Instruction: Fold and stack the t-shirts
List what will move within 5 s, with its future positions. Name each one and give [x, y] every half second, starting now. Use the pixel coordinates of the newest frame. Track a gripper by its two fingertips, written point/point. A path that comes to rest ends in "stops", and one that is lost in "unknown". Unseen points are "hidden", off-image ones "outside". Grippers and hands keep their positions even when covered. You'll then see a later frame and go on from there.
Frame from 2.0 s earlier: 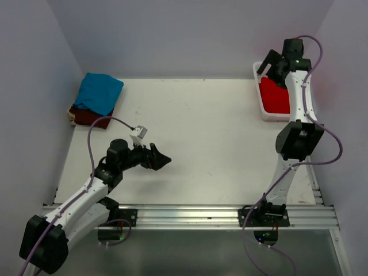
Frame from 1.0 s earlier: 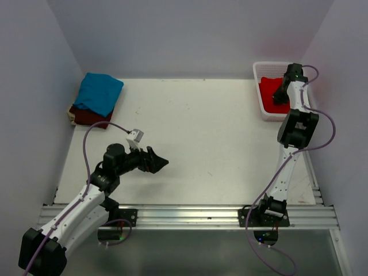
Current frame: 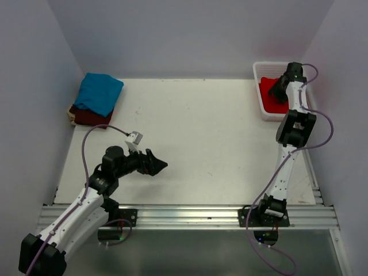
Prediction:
red t-shirt: [280, 95] [279, 95] [277, 95] [273, 95] [272, 94] stops
robot's right gripper: [269, 96]/[276, 102] [273, 98]/[273, 98] [274, 80]/[274, 80] [213, 82]/[213, 82] [240, 83]/[256, 89] [265, 94]/[279, 97] [265, 98]/[265, 98] [269, 95]/[270, 95] [251, 78]/[267, 82] [262, 96]/[264, 96] [264, 91]/[267, 91]

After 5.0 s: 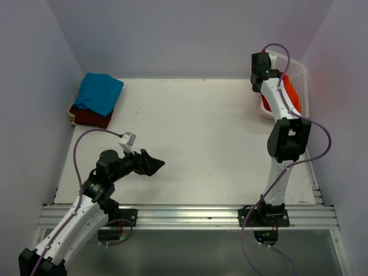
red t-shirt: [274, 91] [272, 96] [271, 100] [272, 102] [270, 100] [261, 96] [238, 102] [197, 128] [195, 134] [194, 137] [195, 138]
white plastic basket: [283, 86] [284, 91] [284, 96] stops
orange t-shirt: [283, 94] [283, 97] [283, 101] stops
robot's left gripper: [151, 157]/[164, 162] [150, 158]/[163, 162] [150, 158]/[163, 162] [150, 158]/[163, 162] [150, 158]/[163, 162] [150, 158]/[163, 162] [151, 158]/[164, 162] [148, 155]/[161, 160] [149, 163]/[164, 164] [151, 157]/[166, 157] [148, 145]/[158, 144]
robot's right gripper: [264, 91]/[267, 91] [257, 100]/[260, 101] [256, 100]/[265, 102] [259, 98]/[268, 100] [267, 100]/[273, 102] [263, 100]/[263, 100] [252, 75]/[252, 75] [201, 97]/[201, 97] [206, 101]/[206, 101] [209, 114]/[209, 114] [207, 120]/[207, 120]

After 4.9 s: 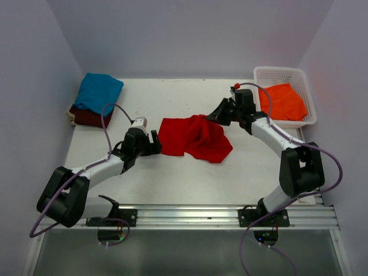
red t-shirt: [195, 138] [195, 138] [195, 138] [195, 138] [187, 137] [175, 136] [166, 131] [154, 118] [153, 126] stops
robot's left gripper: [146, 147]/[161, 145] [148, 145]/[157, 145] [155, 144]/[158, 144] [156, 145]/[156, 145] [150, 104]/[150, 104] [145, 97]/[145, 97] [149, 89]/[149, 89] [144, 54]/[144, 54] [149, 61]/[149, 61] [145, 61]/[145, 61] [138, 63]/[138, 63]
robot's right gripper: [207, 118]/[207, 118] [206, 120]/[206, 120] [206, 120]/[206, 120] [208, 121]/[208, 121] [214, 127]/[215, 127] [211, 138]/[221, 140] [188, 167]/[198, 164] [180, 161]/[191, 157] [179, 162]/[189, 159] [179, 159]/[192, 154] [184, 135]/[197, 133]

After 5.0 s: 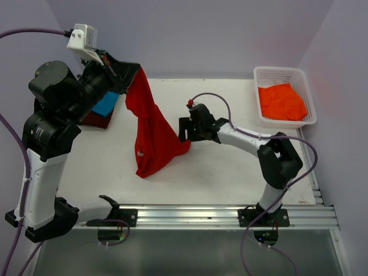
red t-shirt: [154, 128] [152, 133] [151, 141] [174, 152] [186, 159] [188, 160] [189, 160] [189, 160] [189, 160] [187, 152] [184, 140]
robot's left gripper: [138, 63]/[138, 63] [141, 72]/[141, 72] [134, 89]/[134, 89] [152, 146]/[152, 146] [151, 175]/[163, 176] [154, 160]/[167, 161] [163, 139]/[176, 141] [171, 141]/[180, 142] [182, 139]/[184, 139] [177, 135]/[177, 135] [162, 93]/[162, 93]
robot's right gripper: [179, 139]/[192, 138] [167, 150]/[177, 149] [176, 152]/[176, 152] [203, 139]/[203, 139] [215, 131]/[215, 131] [216, 132]/[216, 132] [217, 132]/[217, 132] stops

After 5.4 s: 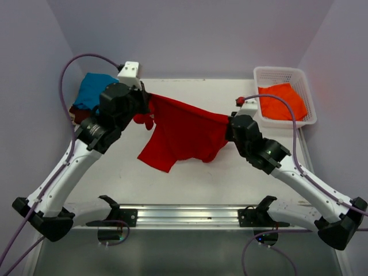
red t-shirt: [182, 131] [183, 130] [181, 147] [179, 162] [178, 168] [178, 169] [178, 166] [177, 157] [179, 160] [181, 165] [181, 165]
robot's left gripper: [148, 93]/[148, 93] [136, 92]/[136, 92] [140, 120]/[140, 120] [134, 173]/[152, 174] [136, 161]/[156, 161] [153, 142]/[170, 143] [166, 142]/[167, 142] [162, 118]/[163, 118] [168, 170]/[168, 170] [159, 190]/[179, 195] [159, 195]/[172, 200]
robot's right gripper: [229, 124]/[229, 124] [231, 113]/[231, 113] [224, 127]/[224, 127] [213, 167]/[228, 162] [221, 152]/[230, 150] [224, 148]/[226, 148] [225, 149]/[225, 149] [224, 148]/[224, 148] [224, 148]/[224, 148] [221, 147]/[226, 146] [225, 146]/[226, 146]

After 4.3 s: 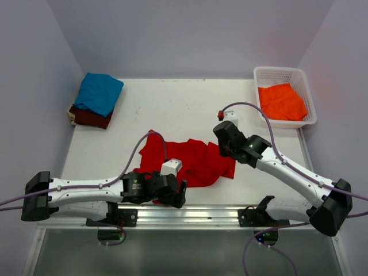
red t-shirt: [181, 165] [181, 165] [181, 165] [181, 165] [181, 165] [183, 163] [184, 163] [184, 161] [183, 158] [183, 158] [184, 164]
robot's left gripper: [165, 193]/[184, 200] [161, 188]/[177, 194] [159, 196]/[170, 200] [164, 195]/[169, 197] [166, 195]/[166, 195] [157, 176]/[157, 176] [147, 171]/[147, 171] [146, 171]/[146, 171] [143, 169]/[143, 169] [128, 133]/[128, 133] [112, 109]/[112, 109]
robot's right gripper: [222, 147]/[226, 147] [223, 147]/[225, 146] [226, 145]/[227, 145] [227, 146]/[227, 146] [228, 146]/[229, 146] [236, 149]/[243, 149] [208, 144]/[212, 144] [206, 142]/[210, 142] [214, 141]/[214, 141] [252, 115]/[252, 115] [277, 125]/[277, 125]

